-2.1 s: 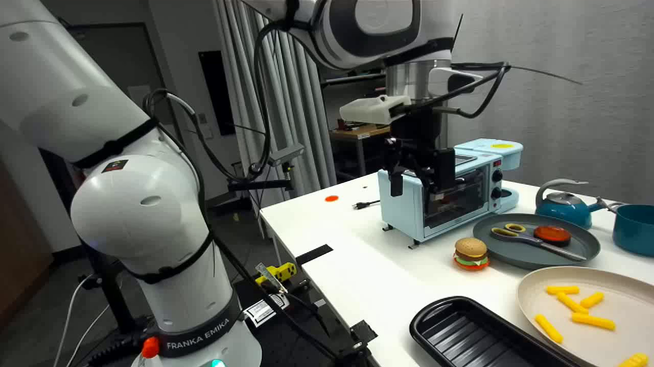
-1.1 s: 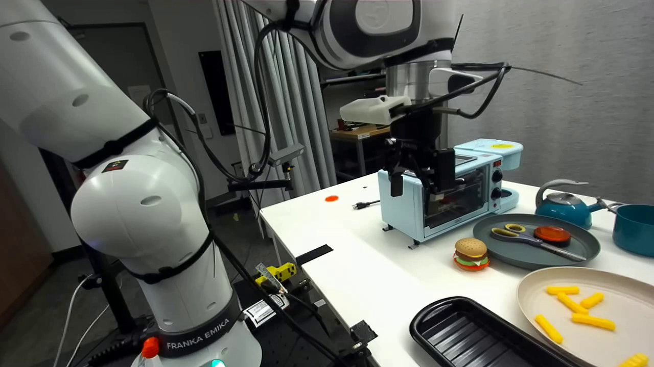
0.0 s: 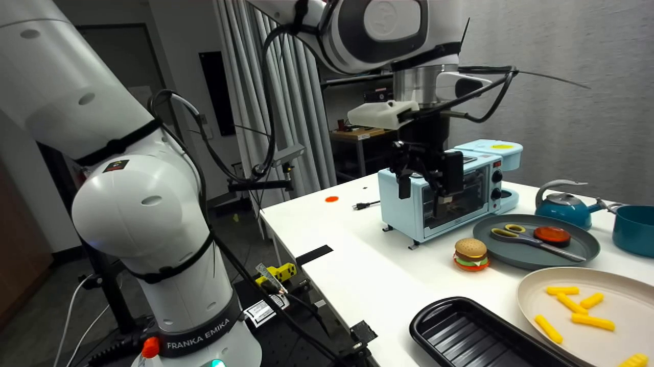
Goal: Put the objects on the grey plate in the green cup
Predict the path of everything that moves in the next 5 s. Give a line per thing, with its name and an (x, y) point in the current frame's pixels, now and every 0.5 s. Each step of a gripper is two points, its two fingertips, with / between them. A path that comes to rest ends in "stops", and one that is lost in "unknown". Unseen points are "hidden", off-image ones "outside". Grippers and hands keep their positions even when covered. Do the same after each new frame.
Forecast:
gripper: (440, 215)/(407, 199) (477, 222)/(441, 205) (520, 234)/(483, 214) (544, 242)/(506, 221) (543, 246)/(505, 225) (550, 262)/(515, 239) (563, 283)/(530, 256) (582, 294)/(549, 266) (588, 300)/(557, 271) (588, 312)/(557, 282) (588, 319)/(557, 288)

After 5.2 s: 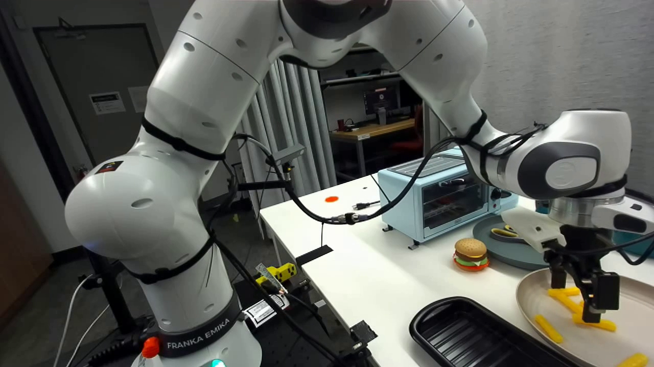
yellow toy fry: (563, 292) (569, 296) (575, 301) (581, 303) (602, 297) (629, 287) hidden hidden hidden hidden hidden
yellow toy fry: (572, 304) (577, 307) (582, 311) (588, 310) (607, 303) (634, 293) hidden hidden hidden hidden hidden
yellow toy fry: (594, 322) (596, 321) (599, 320) (599, 316) (617, 309) (643, 299) hidden hidden hidden hidden hidden
yellow toy fry: (549, 328) (554, 333) (560, 337) stops
beige-grey plate: (603, 321) (608, 324) (612, 327) stops
gripper: (590, 320)/(559, 290) (595, 330)/(563, 298) (593, 325)/(570, 302) (591, 320)/(575, 304) (608, 309)/(590, 293) (645, 297)/(622, 280) outside outside outside outside outside

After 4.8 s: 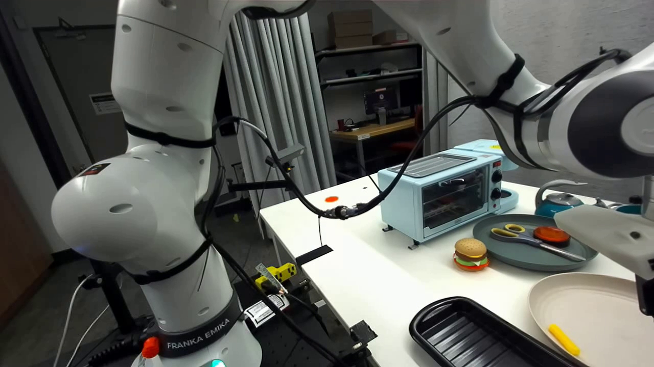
gripper: outside outside outside/(652, 333) outside/(614, 294) (620, 328)/(566, 292) (598, 342)/(545, 304) (582, 342)/(535, 305) (590, 345)/(542, 307) (592, 358)/(544, 318) (585, 360)/(545, 325) (580, 355)/(551, 330)

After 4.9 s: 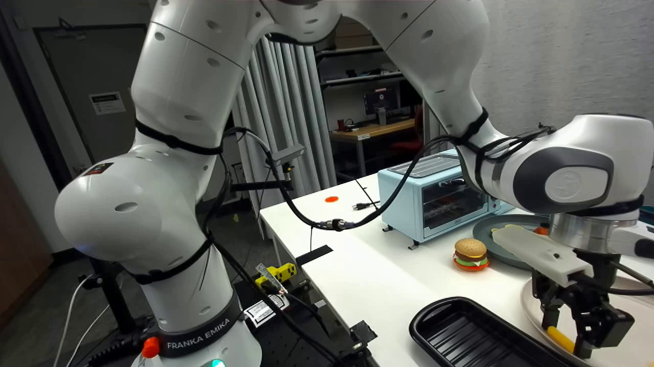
yellow toy fry: (563, 342) (580, 336) (617, 325) (648, 331) hidden hidden hidden hidden hidden hidden hidden
gripper: (580, 356)/(551, 330) (594, 352)/(563, 326) (639, 343)/(601, 316) outside/(643, 319) outside outside outside outside outside outside/(614, 295) outside/(599, 308)

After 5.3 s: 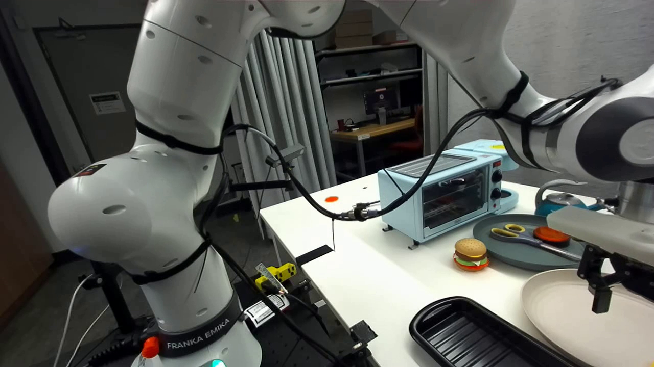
yellow toy fry: hidden hidden hidden hidden (644, 366) (636, 358) (645, 347) hidden hidden hidden hidden
gripper: outside/(603, 315) outside/(609, 318) outside/(606, 329) outside/(606, 333) outside/(605, 343) (645, 364)/(632, 356) (652, 358)/(640, 351) outside outside outside outside

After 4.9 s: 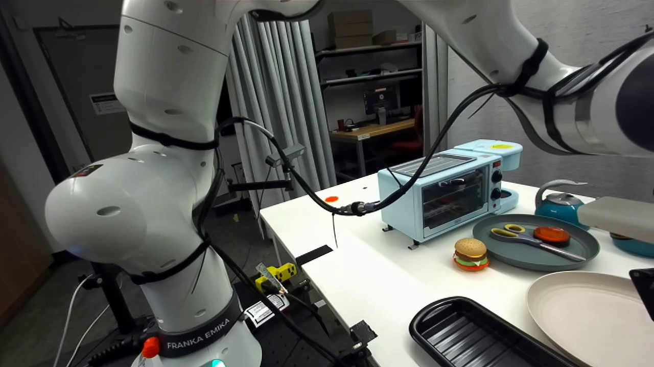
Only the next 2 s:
gripper: outside outside outside/(643, 339) outside/(644, 274) outside/(612, 234)

